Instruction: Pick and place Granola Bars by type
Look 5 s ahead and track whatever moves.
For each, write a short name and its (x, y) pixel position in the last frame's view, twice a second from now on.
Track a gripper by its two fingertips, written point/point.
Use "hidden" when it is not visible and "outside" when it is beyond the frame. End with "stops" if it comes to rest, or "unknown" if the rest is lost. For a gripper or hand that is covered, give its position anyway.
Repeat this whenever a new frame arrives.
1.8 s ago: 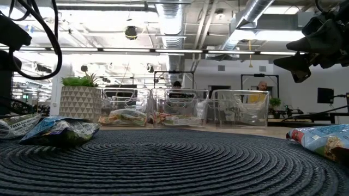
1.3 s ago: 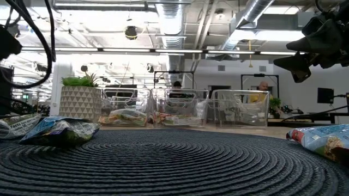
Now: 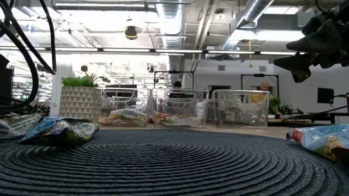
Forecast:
blue granola bar: hidden hidden hidden hidden hidden (39, 61) (123, 21) (165, 4) (175, 4) stops
robot's left gripper: outside outside outside outside outside (59, 57)/(60, 53) (156, 6)/(158, 2) outside outside outside outside
robot's right gripper: (285, 48)/(274, 63) (285, 48)/(274, 63) (285, 48)/(274, 63) (285, 48)/(274, 63) (285, 48)/(274, 63) (285, 48)/(274, 63) (285, 48)/(274, 63) (285, 48)/(274, 63) (285, 44)/(273, 59) outside/(274, 20) outside/(279, 4)

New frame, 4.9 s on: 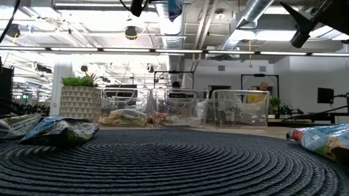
blue granola bar: (175, 6) (176, 6) (179, 3) (181, 1) (181, 1) (181, 0) (181, 0) (182, 4) (185, 9) (200, 42) (220, 61)
robot's left gripper: outside outside outside outside outside outside outside outside (180, 0)/outside (179, 3)/outside (178, 6)/outside
robot's right gripper: outside/(280, 3) outside outside outside outside outside outside outside (177, 1)/(177, 6) (194, 53)/(195, 55) (217, 68)/(218, 70)

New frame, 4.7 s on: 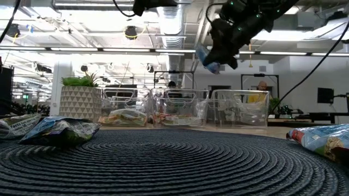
blue granola bar: (208, 59) (227, 63) (230, 69) (234, 75) (237, 81) (239, 101) (240, 121) stops
robot's right gripper: (204, 64)/(205, 66) (224, 69)/(225, 70) (230, 72)/(230, 73) (236, 78)/(236, 77) (238, 90)/(237, 90) (243, 112)/(242, 112) (244, 115)/(243, 114) (239, 104)/(238, 104) (230, 73)/(230, 75) (243, 22)/(243, 27) (248, 1)/(248, 8)

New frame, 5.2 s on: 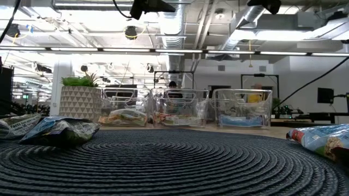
robot's left gripper: (177, 10)/outside (180, 8)/outside (182, 10)/outside (182, 12)/outside (180, 15)/outside (177, 20)/outside (177, 20)/outside (177, 19)/outside (178, 19)/outside (176, 21)/(183, 1) (176, 21)/(183, 1)
robot's right gripper: outside/(248, 5) outside outside outside outside (331, 34)/outside (324, 10)/(342, 38) (333, 75)/outside (304, 101)/outside (317, 141)/outside (339, 149)/outside

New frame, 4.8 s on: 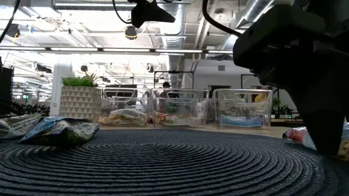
light blue and red granola bar: (327, 140) (328, 139) (323, 126) (288, 95) (234, 64) (235, 124) (241, 127) stops
robot's left gripper: (176, 21)/(183, 1) (176, 21)/(183, 1) (176, 21)/(183, 1) (176, 21)/(183, 1) (171, 27)/(177, 7) (163, 20)/(169, 2) stops
robot's right gripper: (327, 147)/outside (348, 151)/outside outside (282, 92)/(293, 96) (213, 52)/(221, 55) (214, 45)/(220, 46) (217, 39)/(222, 41) (234, 59)/(248, 64) (230, 87)/(248, 95) (229, 113)/(245, 117) (228, 127)/(241, 128)

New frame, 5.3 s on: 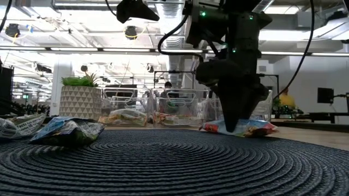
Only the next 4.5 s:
light blue and red granola bar: (239, 127) (237, 121) (234, 96) (225, 69) (215, 42) (205, 27) (194, 63) (187, 85) (183, 99) (185, 101)
robot's right gripper: (230, 127)/(236, 128) (232, 127)/(234, 128) (226, 97)/(227, 98) (213, 44)/(214, 45) (207, 11)/(208, 12) (202, 27)/(202, 27) (190, 65)/(191, 65) (180, 82)/(180, 81) (183, 95)/(183, 95) (181, 96)/(181, 96)

